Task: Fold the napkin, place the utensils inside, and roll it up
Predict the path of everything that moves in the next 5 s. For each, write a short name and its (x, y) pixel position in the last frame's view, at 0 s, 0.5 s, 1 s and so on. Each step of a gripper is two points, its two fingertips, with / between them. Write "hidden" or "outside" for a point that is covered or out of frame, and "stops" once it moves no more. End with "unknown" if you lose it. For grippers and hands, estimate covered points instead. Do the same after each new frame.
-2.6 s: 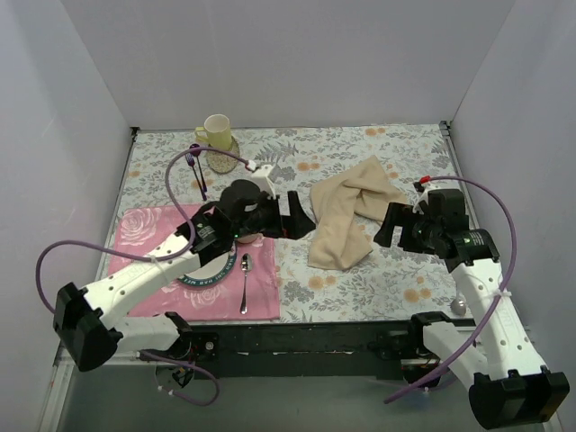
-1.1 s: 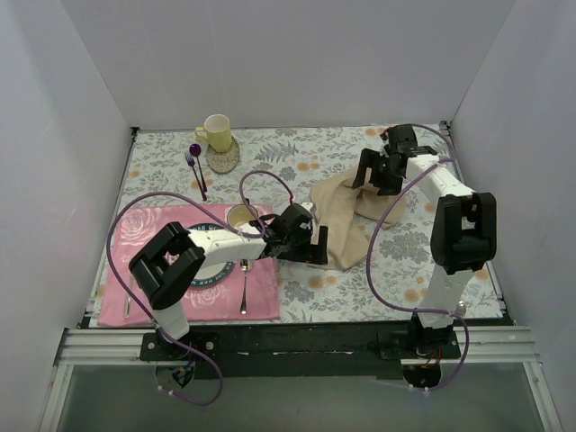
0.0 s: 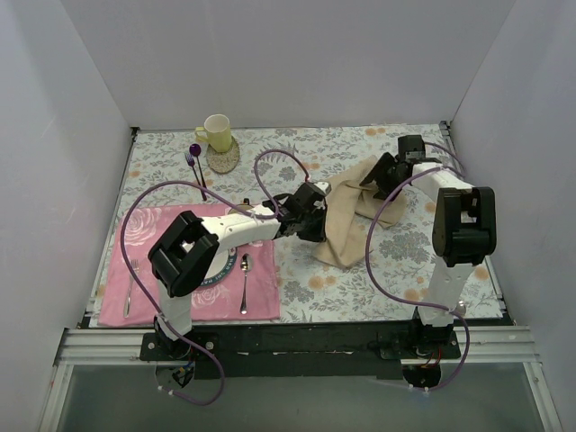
beige cloth napkin: (355, 210) (360, 202) (373, 163) (376, 199) (364, 223) (354, 238) (355, 238) (355, 237) (361, 235) (375, 231) (378, 230)
robot's left gripper: (323, 238)/(325, 238) (329, 202)/(331, 202) (344, 142)/(346, 143) (331, 128)/(333, 128) (287, 155)/(306, 155) (303, 178)/(331, 180) (309, 237)/(330, 241) (308, 237)/(331, 240) (303, 234)/(326, 235) (296, 195)/(318, 191) (286, 181)/(306, 174)
robot's right gripper: (362, 183)/(374, 195) (377, 170)/(377, 170) (426, 129)/(426, 129) (447, 135)/(447, 135) (386, 140)/(403, 143) (395, 187)/(419, 192) (408, 190)/(420, 195) (412, 184)/(414, 185) (422, 169)/(422, 169) (416, 157)/(434, 161) (373, 201)/(388, 203)

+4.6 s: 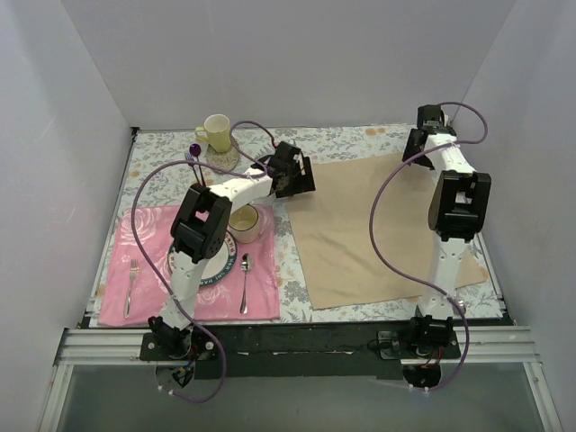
beige cloth napkin: (378, 230) (378, 230) (370, 215) (363, 200) stops
wooden-handled metal spoon: (458, 288) (458, 288) (456, 277) (455, 266) (454, 262) (454, 259) (454, 259) (456, 264) (463, 275) (463, 275) hidden
robot's left gripper: (293, 193)/(314, 188) (285, 180)/(304, 172) (278, 173)/(297, 165) (275, 166)/(295, 158) (285, 173)/(308, 166) (315, 202)/(338, 199) (316, 204)/(340, 201) (318, 199)/(342, 196) (316, 198)/(340, 195) (299, 188)/(325, 182) (266, 170)/(291, 158)
robot's right gripper: (411, 163)/(430, 168) (373, 202)/(388, 205) (363, 187)/(377, 190) (354, 172)/(368, 175) (368, 182)/(387, 187) (437, 236)/(449, 246) (451, 245)/(461, 255) (451, 250)/(458, 256) (456, 269)/(464, 278) (411, 223)/(434, 232) (322, 254)/(331, 246)

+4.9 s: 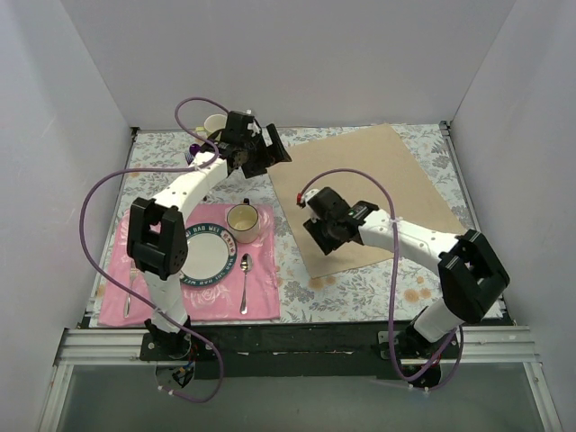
beige cloth napkin: (363, 200) (363, 200) (363, 200) (363, 199) (363, 198) (363, 195) (366, 192) (372, 185) (372, 178) stops
robot's left gripper: (267, 171)/(291, 159) (265, 158)/(289, 145) (262, 160)/(286, 146) (259, 162)/(283, 148) (254, 161)/(277, 147) (246, 161)/(269, 146) (246, 165)/(269, 150) (257, 170)/(278, 154) (262, 170)/(282, 155) stops
robot's right gripper: (324, 247)/(334, 239) (319, 284)/(327, 273) (313, 282)/(322, 270) (312, 281)/(318, 271) (316, 269)/(316, 269) (305, 264)/(305, 264) (335, 229)/(335, 229) (373, 172)/(373, 172) (382, 139)/(382, 139) (388, 139)/(388, 139) (387, 129)/(387, 129)

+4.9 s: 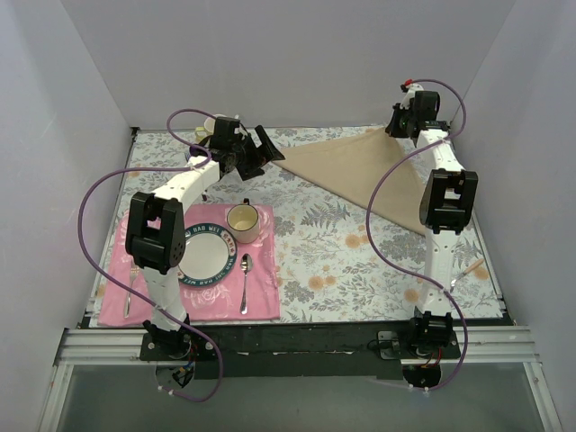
robot's left gripper: (264, 172)/(284, 157) (264, 171)/(284, 157) (264, 171)/(284, 156) (264, 171)/(284, 156) (266, 164)/(286, 150) (282, 151)/(286, 148) (283, 153)/(285, 151) (274, 154)/(276, 152) stops
robot's right gripper: (387, 130)/(387, 130) (386, 125)/(386, 125) (390, 119)/(390, 119) (389, 122)/(389, 122) (389, 122)/(390, 122) (389, 145)/(403, 151) (361, 179)/(367, 181) (379, 201)/(384, 204) (424, 199)/(430, 204) (439, 231)/(443, 235) (445, 225)/(450, 229)

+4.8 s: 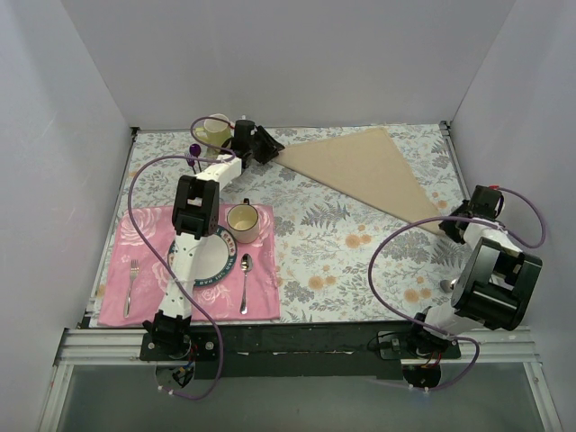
beige cloth napkin: (372, 174) (372, 174) (369, 175) (369, 180) (369, 185) (370, 190) stops
wooden-handled metal spoon: (463, 275) (463, 275) (463, 275) hidden hidden hidden (463, 275) (462, 275) (462, 275) (456, 263) (407, 225)
robot's left gripper: (277, 153)/(283, 147) (276, 153)/(283, 147) (279, 139)/(292, 131) (290, 151)/(304, 143) (298, 169)/(312, 162) (310, 185)/(325, 178) (310, 194)/(328, 187) (314, 191)/(332, 185) (313, 191)/(332, 185) (314, 193)/(333, 187) (316, 195)/(334, 187)
robot's right gripper: (443, 227)/(448, 232) (447, 233)/(452, 238) (407, 215)/(417, 221) (360, 193)/(364, 195) (360, 204)/(365, 206) (371, 208)/(385, 215) (458, 252)/(470, 267) (459, 268)/(467, 278) (465, 273)/(469, 277) (472, 267)/(472, 267) (405, 207)/(405, 207)

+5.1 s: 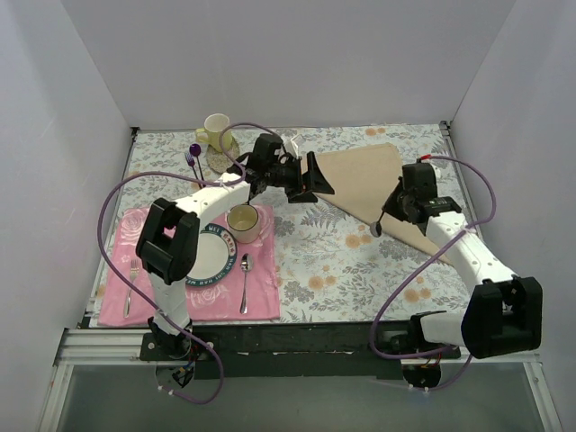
wooden-handled metal spoon: (384, 214) (358, 213) (351, 212) (346, 212) (334, 223) (331, 227) (328, 226) (324, 225) (342, 199) (352, 201) (352, 202)
robot's left gripper: (318, 200)/(335, 192) (328, 223)/(343, 217) (335, 226)/(341, 224) (333, 224)/(335, 223) (314, 239)/(316, 239) (314, 239)/(316, 239) (314, 241)/(315, 241) (301, 237)/(318, 234) (257, 175)/(283, 164) (263, 187)/(288, 175) (266, 189)/(290, 178)
robot's right gripper: (386, 208)/(386, 208) (355, 209)/(355, 209) (354, 207)/(354, 207) (349, 204)/(362, 208) (345, 212)/(348, 200) (330, 234)/(327, 223) (329, 230)/(326, 222) (326, 224)/(326, 224) (340, 193)/(340, 193) (353, 206)/(353, 206) (351, 204)/(351, 204)

